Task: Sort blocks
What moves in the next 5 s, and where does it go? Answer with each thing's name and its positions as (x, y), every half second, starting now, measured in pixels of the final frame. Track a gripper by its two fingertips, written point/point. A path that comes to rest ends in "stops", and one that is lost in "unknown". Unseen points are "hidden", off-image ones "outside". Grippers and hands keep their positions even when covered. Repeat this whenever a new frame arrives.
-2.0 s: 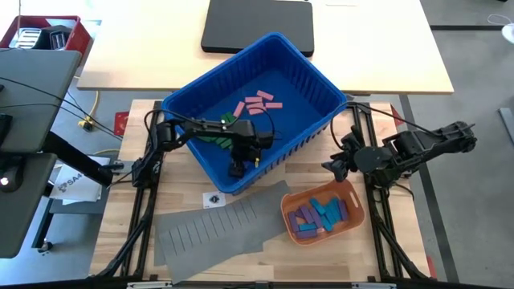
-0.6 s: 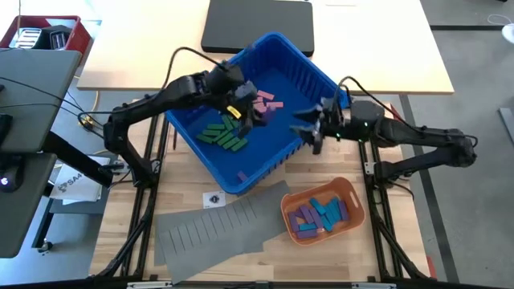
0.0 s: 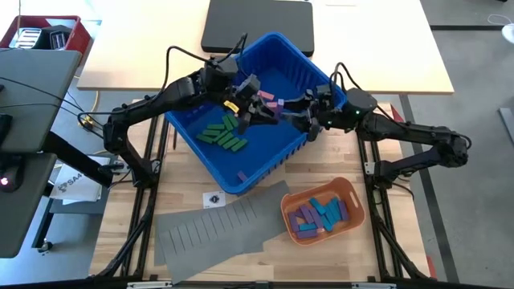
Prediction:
purple block: (278, 109) (276, 110) (276, 118) (288, 160) (308, 202) (325, 218) (332, 220) stops
robot's left gripper: (278, 116)/(277, 120) (275, 114)/(274, 118) (273, 117)/(272, 122) (257, 108)/(258, 113) (243, 102)/(245, 107) (243, 102)/(245, 108) (242, 104)/(243, 110) (241, 106)/(244, 111) (239, 134)/(238, 140) (239, 159)/(238, 166) (245, 170)/(241, 178)
robot's right gripper: (279, 113)/(279, 102) (270, 114)/(270, 107) (270, 109)/(270, 106) (289, 116)/(289, 114) (300, 207)/(302, 206) (328, 215)/(332, 214) (329, 213)/(335, 212) (316, 192)/(319, 192) (312, 113)/(313, 113) (314, 120)/(315, 119) (316, 121)/(316, 120)

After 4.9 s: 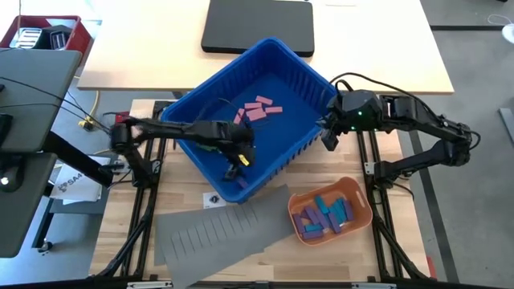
purple block: (242, 182) (242, 187) (241, 189) (240, 190) (242, 183) (244, 170) (249, 167) (259, 156) (276, 131) (299, 101) (302, 96)
robot's left gripper: (248, 171)/(244, 180) (243, 167)/(238, 175) (243, 180)/(237, 187) (245, 189)/(238, 196) (249, 173)/(244, 181) (248, 155)/(245, 164) (248, 163)/(242, 171) (249, 164)/(247, 168) (273, 131)/(273, 136) (298, 98)/(298, 103) (301, 96)/(300, 101)
robot's right gripper: (316, 122)/(316, 121) (317, 113)/(318, 113) (315, 105)/(316, 104) (312, 110)/(312, 109) (311, 112)/(311, 111) (309, 110)/(310, 109) (309, 109)/(309, 108) (309, 108)/(309, 108) (311, 99)/(312, 99) (304, 103)/(305, 90) (301, 99)/(302, 84)

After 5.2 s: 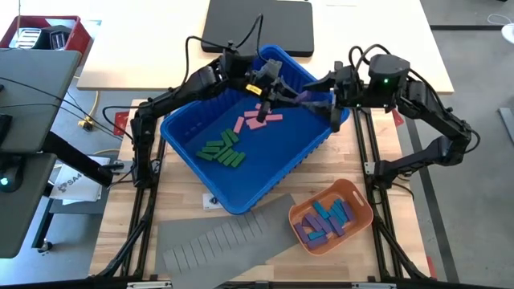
purple block: (300, 97) (302, 97) (303, 96) (308, 105) (326, 157) (329, 210) (325, 222) stops
robot's left gripper: (300, 97)/(299, 103) (300, 97)/(299, 102) (301, 96)/(300, 101) (301, 93)/(299, 102) (276, 80)/(276, 89) (259, 97)/(260, 106) (258, 106)/(258, 116) (256, 108)/(256, 118) (253, 110)/(257, 118) (234, 143)/(242, 151) (236, 152)/(242, 161)
robot's right gripper: (301, 103)/(303, 88) (302, 96)/(305, 81) (296, 104)/(297, 91) (303, 100)/(304, 94) (320, 157)/(320, 153) (327, 216)/(329, 213) (337, 226)/(342, 221) (326, 215)/(332, 209) (303, 165)/(308, 158) (309, 141)/(315, 133) (310, 139)/(316, 131)

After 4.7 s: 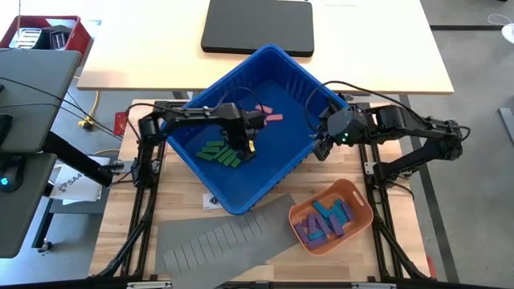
green block: (230, 159) (238, 153) hidden hidden (272, 114) (288, 89) (289, 93) (302, 130) (322, 184) (331, 209) (329, 206)
robot's left gripper: (235, 148)/(242, 157) (239, 150)/(244, 158) (242, 146)/(245, 154) (249, 146)/(249, 148) (271, 112)/(272, 114) (289, 87)/(288, 88) (291, 92)/(290, 94) (284, 88)/(284, 93) (268, 92)/(269, 97) (264, 94)/(266, 99) (246, 111)/(249, 116)
robot's right gripper: (310, 136)/(317, 128) (309, 140)/(316, 132) (308, 139)/(315, 132) (308, 139)/(315, 132) (302, 127)/(307, 120) (281, 115)/(285, 105) (277, 106)/(280, 100) (301, 121)/(302, 119) (326, 204)/(327, 202) (338, 222)/(341, 220) (339, 224)/(344, 222)

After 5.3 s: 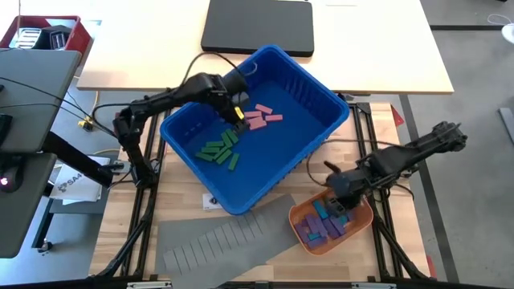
green block: (234, 161) (234, 161) (234, 161) (234, 161) (242, 153) (264, 128) (280, 110) (283, 113) (282, 117) (282, 118) (300, 147)
robot's left gripper: (240, 124)/(244, 129) (233, 149)/(238, 154) (229, 163)/(236, 169) (227, 164)/(233, 170) (230, 163)/(232, 166) (259, 132)/(261, 135) (285, 112)/(284, 116) (290, 117)/(288, 122) (287, 122)/(286, 126) (286, 125)/(285, 129) (283, 120)/(282, 127)
robot's right gripper: (335, 216)/(339, 213) (318, 177)/(323, 174) (318, 173)/(322, 169) (319, 173)/(323, 169) (317, 174)/(321, 171) (311, 132)/(314, 129) (297, 93)/(302, 86) (284, 108)/(286, 94) (280, 113)/(281, 100) (275, 120)/(277, 111) (287, 116)/(288, 113)

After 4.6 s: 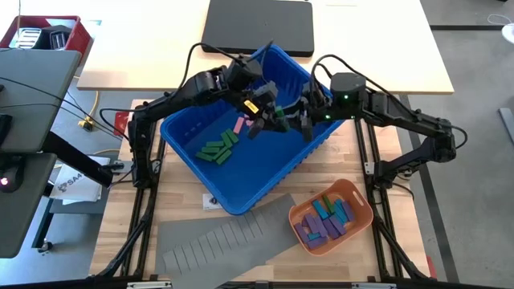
green block: (282, 118) (304, 155) (329, 196) (343, 214) (346, 213) (346, 212) (342, 212) (339, 211) stops
robot's left gripper: (286, 125)/(285, 129) (279, 118)/(279, 125) (265, 111)/(266, 118) (266, 113)/(267, 120) (259, 118)/(260, 125) (241, 131)/(242, 138) (241, 140)/(242, 146) (230, 142)/(235, 148) (215, 144)/(223, 150) (219, 151)/(222, 154) (226, 149)/(227, 150)
robot's right gripper: (276, 120)/(277, 113) (294, 123)/(295, 120) (321, 202)/(324, 200) (335, 213)/(339, 211) (338, 210)/(344, 208) (336, 210)/(341, 208) (335, 210)/(342, 205) (326, 202)/(333, 196) (321, 172)/(329, 166) stops

